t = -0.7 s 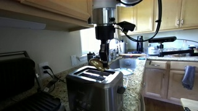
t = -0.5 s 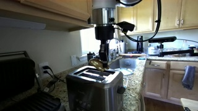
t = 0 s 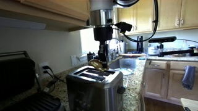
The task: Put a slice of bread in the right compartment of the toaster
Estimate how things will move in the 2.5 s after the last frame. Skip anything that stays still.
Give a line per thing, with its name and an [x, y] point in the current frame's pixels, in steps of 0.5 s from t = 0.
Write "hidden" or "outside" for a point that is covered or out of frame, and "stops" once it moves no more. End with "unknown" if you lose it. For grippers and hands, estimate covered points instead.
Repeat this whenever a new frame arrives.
slice of bread: [98, 65] [97, 65] [97, 66] [97, 66] [99, 71] hidden

